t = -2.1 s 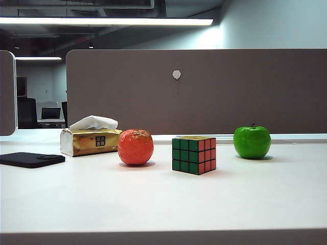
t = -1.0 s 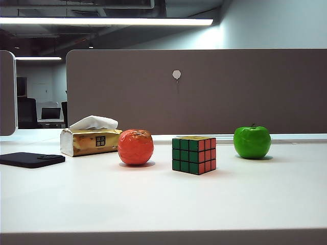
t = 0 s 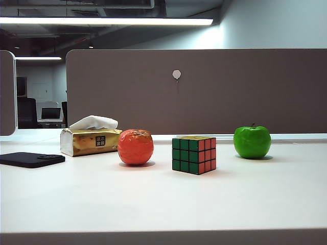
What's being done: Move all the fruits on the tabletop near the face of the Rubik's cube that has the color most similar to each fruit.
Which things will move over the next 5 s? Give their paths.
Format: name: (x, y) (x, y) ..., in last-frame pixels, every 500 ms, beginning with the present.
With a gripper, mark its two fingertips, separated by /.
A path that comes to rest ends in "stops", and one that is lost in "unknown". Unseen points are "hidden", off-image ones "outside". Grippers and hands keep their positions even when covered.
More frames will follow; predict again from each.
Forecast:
robot's left gripper: outside outside outside outside (1, 17)/(1, 17) (41, 41)/(41, 41) (41, 44)/(41, 44) (48, 58)/(48, 58) (57, 59)/(57, 59) (66, 64)/(66, 64) (66, 64)/(66, 64)
robot's right gripper: outside outside outside outside (324, 27)/(324, 27) (278, 67)/(278, 67) (254, 99)/(254, 99) (251, 101)/(251, 101) (250, 98)/(250, 98) (249, 112)/(249, 112) (248, 126)/(248, 126)

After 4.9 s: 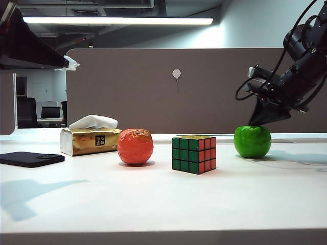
green apple: (252, 142) (250, 142) (251, 142) (252, 143) (261, 146) (279, 151) stops
robot's right gripper: (248, 126)/(248, 126) (231, 121)/(231, 121) (231, 116)/(231, 116) (239, 133)/(239, 133) (242, 139)/(242, 139) (246, 146)/(246, 146) (276, 134)/(276, 134) (289, 139)/(289, 139) (294, 143)/(294, 143) (294, 149)/(294, 149) (289, 151)/(289, 151)

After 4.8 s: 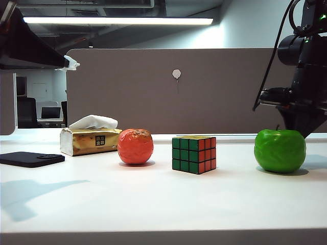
green apple: (279, 151) (276, 152) (268, 153) (260, 153) (252, 154) (224, 161) (216, 163) (214, 163) (208, 162) (188, 158) (180, 157)
robot's right gripper: (290, 150)/(290, 150) (288, 152)/(288, 152) (291, 154)/(291, 154) (278, 152)/(278, 152) (258, 148)/(258, 148) (241, 156)/(241, 156) (255, 163)/(255, 163) (280, 158)/(280, 158) (229, 146)/(229, 146) (209, 143)/(209, 143) (177, 148)/(177, 148)

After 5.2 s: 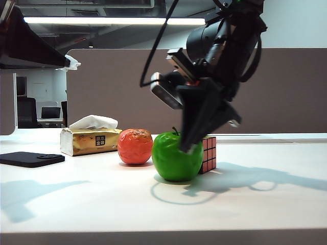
green apple: (177, 156) (174, 156) (171, 155) stops
robot's left gripper: (67, 63)/(67, 63) (67, 63)/(67, 63) (67, 63)/(67, 63) (63, 51)/(63, 51) (126, 84)/(126, 84) (135, 100)/(135, 100) (142, 113)/(142, 113) (147, 112)/(147, 112) (145, 112)/(145, 112) (144, 125)/(144, 125) (146, 126)/(146, 126)
robot's right gripper: (181, 150)/(181, 150) (192, 157)/(192, 157) (201, 157)/(201, 157) (171, 81)/(171, 81) (268, 13)/(268, 13) (271, 27)/(271, 27) (268, 28)/(268, 28) (266, 27)/(266, 27) stops

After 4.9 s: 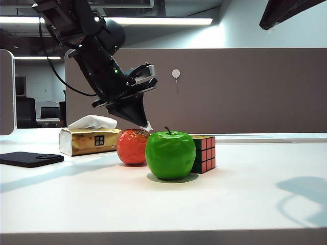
wrinkled red fruit: (135, 147) (134, 147) (128, 149) (121, 151) (119, 151) (115, 152) (112, 153) (108, 154) (105, 155) stops
robot's left gripper: (146, 126)/(146, 126) (145, 128)/(145, 128) (140, 135)/(140, 135) (136, 140)/(136, 140) (136, 142)/(136, 142) (135, 144)/(135, 144) (133, 146)/(133, 146) (127, 142)/(127, 142) (122, 146)/(122, 146) (121, 139)/(121, 139) (124, 134)/(124, 134)
robot's right gripper: (265, 26)/(265, 26) (265, 26)/(265, 26) (265, 26)/(265, 26) (265, 26)/(265, 26) (265, 26)/(265, 26) (265, 26)/(265, 26) (265, 26)/(265, 26) (269, 20)/(269, 20) (275, 14)/(275, 14) (277, 16)/(277, 16) outside

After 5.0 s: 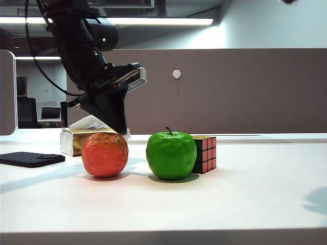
wrinkled red fruit: (105, 155) (105, 155) (105, 155) (105, 155) (105, 155) (116, 161) (126, 165) (130, 164) (130, 164) (133, 165) (146, 166)
robot's left gripper: (124, 134)/(124, 134) (118, 131)/(118, 131) (91, 137)/(91, 137) (83, 141)/(83, 141) (97, 138)/(97, 138) (105, 145)/(105, 145) (106, 146)/(106, 146) (112, 145)/(112, 145) (107, 142)/(107, 142) (100, 146)/(100, 146) (106, 159)/(106, 159)

